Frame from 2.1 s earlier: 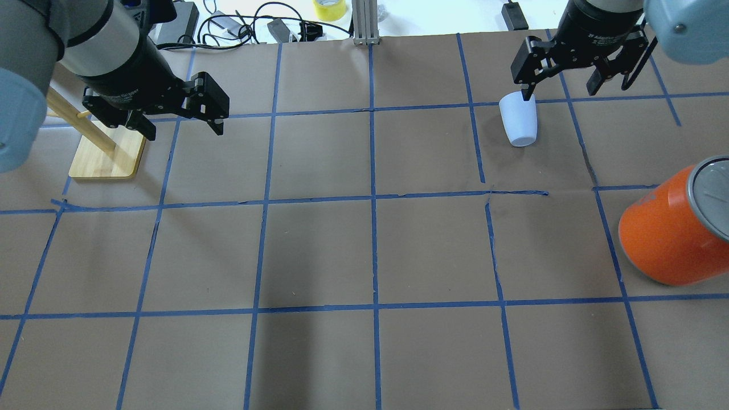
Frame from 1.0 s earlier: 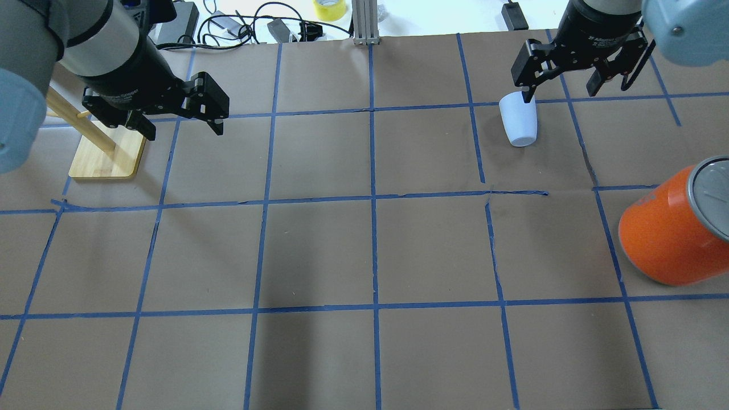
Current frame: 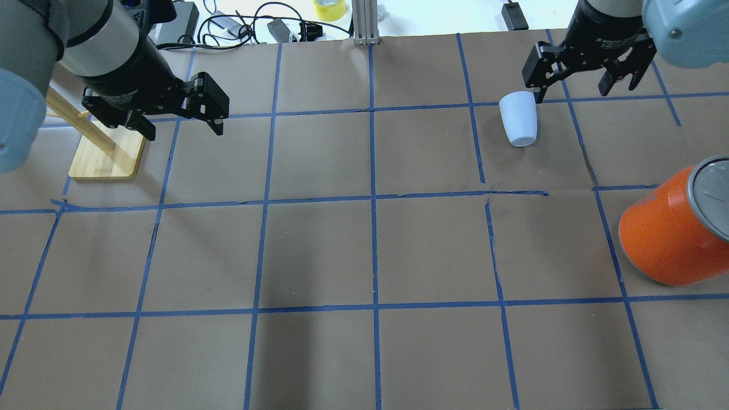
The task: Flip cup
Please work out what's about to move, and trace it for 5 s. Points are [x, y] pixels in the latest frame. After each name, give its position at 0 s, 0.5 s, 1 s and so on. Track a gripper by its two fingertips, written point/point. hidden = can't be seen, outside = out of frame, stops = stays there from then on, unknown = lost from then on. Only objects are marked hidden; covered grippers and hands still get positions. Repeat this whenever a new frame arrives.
pale blue cup: [518, 118] [518, 118] [518, 118] [518, 118] [518, 118] [518, 117] [500, 113] [466, 109] hidden [328, 146] [325, 164]
robot's right gripper: [540, 98]/[600, 91] [569, 93]/[626, 85] [546, 95]/[594, 89] [520, 106]/[562, 106] [504, 117]/[542, 121] [501, 118]/[536, 121] [490, 110]/[520, 111] [414, 112]/[444, 104] [359, 136]/[382, 115] [329, 161]/[336, 130] [324, 178]/[321, 147]

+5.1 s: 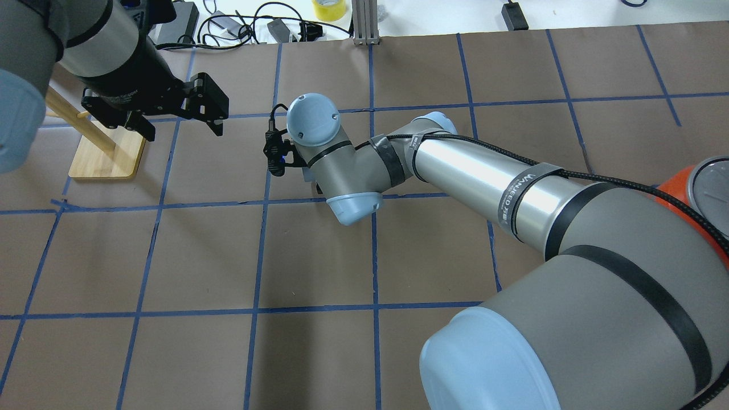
robot's left gripper: [157, 135]/[218, 129] [157, 135]/[218, 129] [157, 135]/[218, 129] [157, 135]/[218, 129] [156, 136]/[218, 130] [157, 136]/[218, 129] [179, 136]/[234, 129] [221, 143]/[264, 133] [260, 150]/[293, 137] [298, 161]/[322, 144] [318, 158]/[326, 152]
robot's right gripper: [324, 180]/[321, 149] [324, 188]/[322, 157] [322, 192]/[321, 162] [319, 191]/[319, 154] [318, 174]/[322, 134] [359, 125]/[384, 92] [444, 88]/[489, 75] [506, 111]/[562, 105] [512, 117]/[570, 112] stops

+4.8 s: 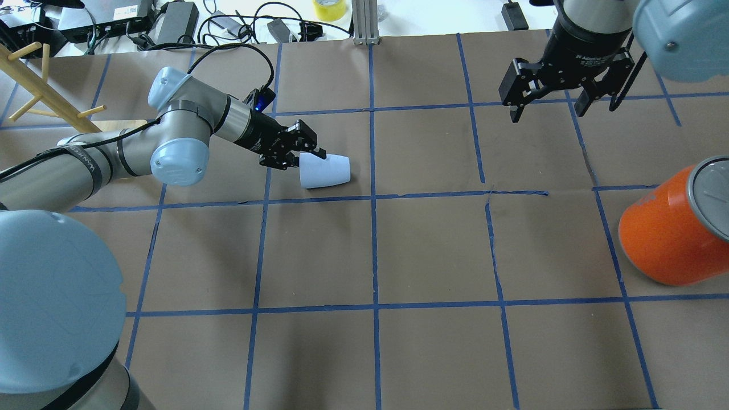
pale blue cup: [325, 171] [320, 156] [299, 116] [239, 117] [213, 133] stops
robot's left gripper: [310, 165]/[325, 153] [322, 145]/[324, 143] [304, 101]/[306, 98] [249, 106]/[252, 105] [224, 128]/[227, 128] [218, 131]/[230, 133] [186, 108]/[226, 116] [164, 107]/[214, 107] [166, 126]/[223, 122] [160, 134]/[220, 130] [160, 108]/[220, 103]
robot's right gripper: [515, 118]/[575, 112] [517, 119]/[576, 114] [517, 127]/[578, 122] [519, 133]/[579, 127] stops

